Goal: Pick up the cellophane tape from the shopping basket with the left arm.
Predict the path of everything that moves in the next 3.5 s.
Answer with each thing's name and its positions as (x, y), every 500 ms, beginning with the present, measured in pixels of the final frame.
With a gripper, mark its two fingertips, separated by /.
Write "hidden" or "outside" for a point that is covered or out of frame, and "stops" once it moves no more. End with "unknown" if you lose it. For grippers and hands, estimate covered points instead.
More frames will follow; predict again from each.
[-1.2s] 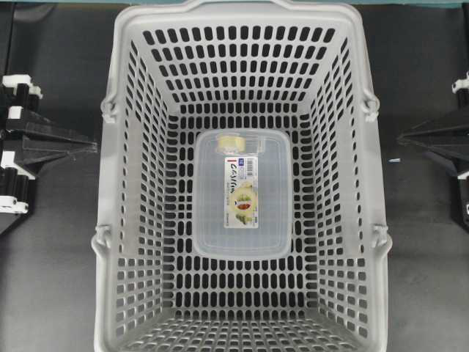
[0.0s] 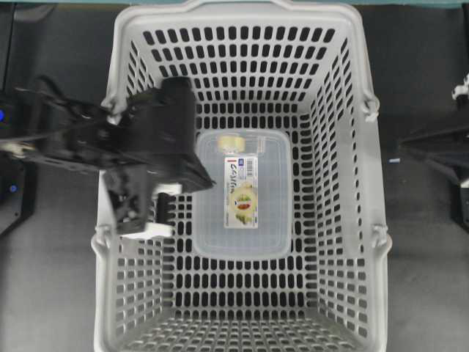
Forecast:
yellowish cellophane tape roll: (243, 200) (243, 200) (243, 200) (243, 200) (243, 200) (245, 198) (244, 183) (243, 172)
left gripper: (215, 181)/(213, 186) (224, 178)/(222, 195) (234, 175)/(232, 204) (244, 172)/(241, 213) (241, 186)/(240, 207) (242, 187)/(240, 201) (239, 173)/(238, 186) (237, 161)/(236, 175)
right gripper: (399, 140)/(400, 147) (399, 135)/(403, 155) (400, 129)/(405, 162) (400, 124)/(407, 169) stops

